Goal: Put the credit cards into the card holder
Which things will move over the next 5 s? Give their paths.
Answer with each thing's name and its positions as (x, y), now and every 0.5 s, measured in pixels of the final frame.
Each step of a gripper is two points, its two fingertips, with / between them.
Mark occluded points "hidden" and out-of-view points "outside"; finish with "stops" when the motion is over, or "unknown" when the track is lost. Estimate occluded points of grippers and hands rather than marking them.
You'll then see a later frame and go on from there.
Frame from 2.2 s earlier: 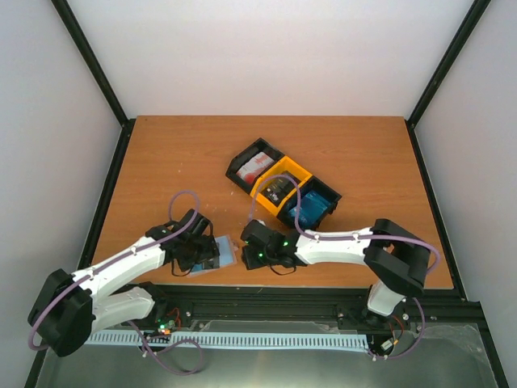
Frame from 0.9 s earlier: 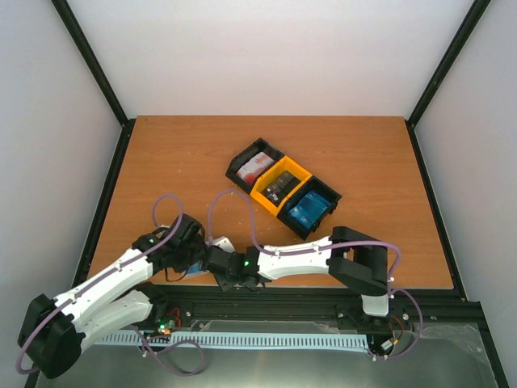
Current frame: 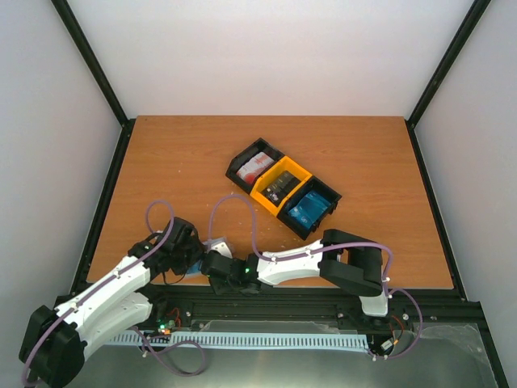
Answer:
black credit card: hidden hidden (208, 258) (209, 258) (209, 258) (207, 256) (204, 251) (204, 248) stops
robot's right gripper: (214, 277)/(217, 275) (217, 269)/(218, 268) (219, 260)/(227, 257) (228, 257)/(238, 254) (226, 264)/(236, 260) (218, 271)/(233, 258) (213, 265)/(227, 253) stops

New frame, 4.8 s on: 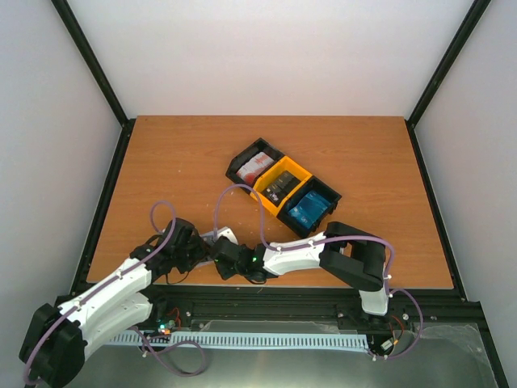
robot's left gripper: (201, 256)/(211, 248) (191, 260)/(204, 248) (192, 258)/(202, 248) (195, 257)/(204, 247) (190, 257)/(200, 246) (190, 257)/(201, 245) (195, 254)/(207, 242) (192, 255)/(206, 242) (189, 255)/(204, 241) (194, 252)/(208, 239) (196, 251)/(209, 238)
robot's right gripper: (217, 263)/(226, 257) (213, 265)/(226, 256) (209, 262)/(222, 253) (209, 258)/(222, 251) (216, 260)/(230, 254) (218, 253)/(230, 249) stops

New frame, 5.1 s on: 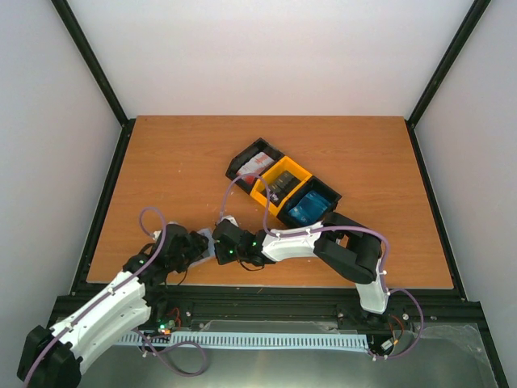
clear-sleeved card holder: (195, 249) (197, 247) (199, 246) (201, 245) (201, 245) (201, 245) (201, 244) (203, 243) (201, 243) (199, 244) (206, 241)
black credit card: (202, 246) (204, 245) (205, 244) (206, 244) (206, 244) (206, 244) (206, 244) (207, 242) (206, 243) (207, 243) (215, 240)
robot's left gripper: (193, 253)/(207, 239) (190, 255)/(206, 240) (198, 251)/(214, 238) (204, 247)/(219, 236) (194, 254)/(212, 240) (199, 254)/(218, 240) (201, 251)/(218, 237) (196, 245)/(213, 231) (175, 245)/(197, 224) (172, 252)/(192, 230) (183, 249)/(202, 229)
robot's right gripper: (217, 251)/(221, 250) (216, 251)/(220, 250) (224, 251)/(224, 251) (225, 252)/(225, 252) (225, 252)/(225, 252) (225, 252)/(225, 252) (225, 252)/(225, 252) (231, 253)/(233, 253) (221, 244)/(238, 239) (221, 244)/(237, 238) (226, 243)/(236, 240)

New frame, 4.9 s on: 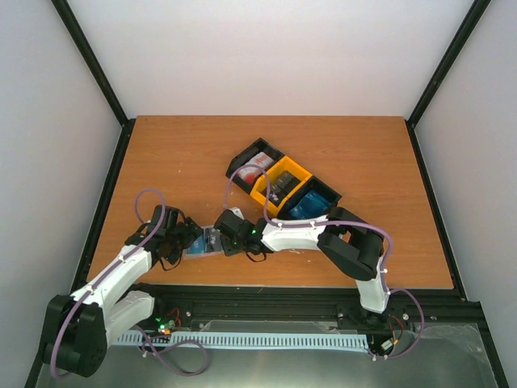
clear-sleeved card holder: (204, 241) (221, 239) (225, 240) (227, 241) (223, 241) (220, 241) (216, 242) (216, 242) (214, 243) (211, 245) (209, 246)
black credit card: (212, 240) (231, 238) (235, 240) (237, 241) (233, 240) (229, 239) (224, 238) (224, 238) (222, 239) (219, 241) (217, 242)
robot's left gripper: (181, 249)/(201, 228) (199, 243)/(215, 227) (207, 236)/(223, 224) (223, 241)/(233, 231) (224, 241)/(234, 231) (221, 240)/(231, 231) (215, 243)/(226, 232) (217, 245)/(228, 232) (214, 243)/(223, 232) (213, 248)/(220, 236) (207, 245)/(216, 232)
robot's right gripper: (225, 243)/(235, 240) (246, 245)/(250, 244) (250, 251)/(258, 249) (248, 248)/(259, 246) (242, 247)/(255, 245) (234, 242)/(248, 239) (233, 239)/(242, 236) (231, 239)/(241, 236) (226, 240)/(238, 237) (225, 242)/(235, 240) (224, 246)/(236, 243)

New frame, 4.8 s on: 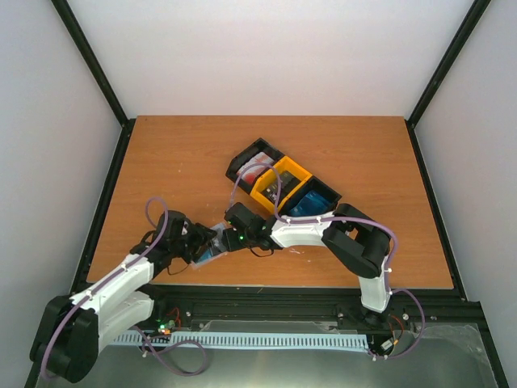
robot's left gripper: (208, 246)/(216, 233) (203, 252)/(213, 239) (205, 252)/(212, 245) (206, 251)/(212, 243) (201, 247)/(207, 240) (198, 245)/(204, 237) (197, 246)/(204, 239) (199, 246)/(206, 238) (206, 248)/(212, 242) stops
robot's right gripper: (223, 243)/(234, 240) (230, 249)/(241, 246) (226, 253)/(232, 251) (222, 253)/(228, 248) (222, 255)/(229, 245) (219, 257)/(224, 243) (221, 255)/(225, 244) (221, 253)/(223, 247) (220, 253)/(225, 244) (219, 252)/(226, 242) (223, 256)/(230, 242)

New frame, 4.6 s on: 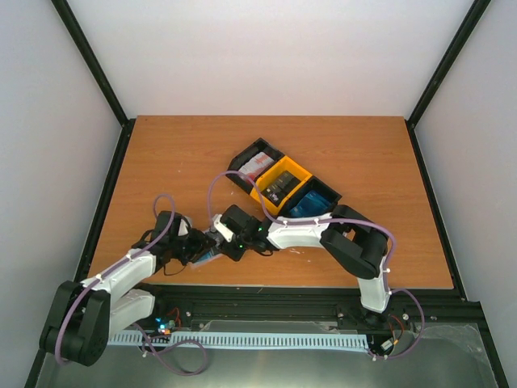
clear-sleeved card holder: (208, 247) (208, 247) (208, 247) (210, 246) (213, 244) (213, 244) (214, 243) (217, 241) (220, 239) (222, 238) (228, 236)
black credit card: (216, 242) (215, 242) (215, 242) (217, 241) (220, 239) (220, 239) (221, 239) (223, 237) (227, 235) stops
robot's left gripper: (209, 248)/(215, 242) (209, 248)/(215, 242) (209, 248)/(215, 241) (213, 246)/(219, 240) (206, 244)/(217, 232) (185, 254)/(204, 232) (188, 261)/(206, 239) (194, 255)/(212, 235) (196, 251)/(214, 233) (202, 241)/(218, 225) (213, 235)/(227, 222)
robot's right gripper: (220, 251)/(227, 242) (223, 256)/(229, 243) (223, 251)/(226, 245) (223, 252)/(230, 241) (230, 231)/(244, 220) (233, 236)/(249, 228) (223, 233)/(239, 226) (232, 227)/(239, 224) (233, 226)/(234, 226) (233, 228)/(233, 228) (238, 231)/(238, 231)

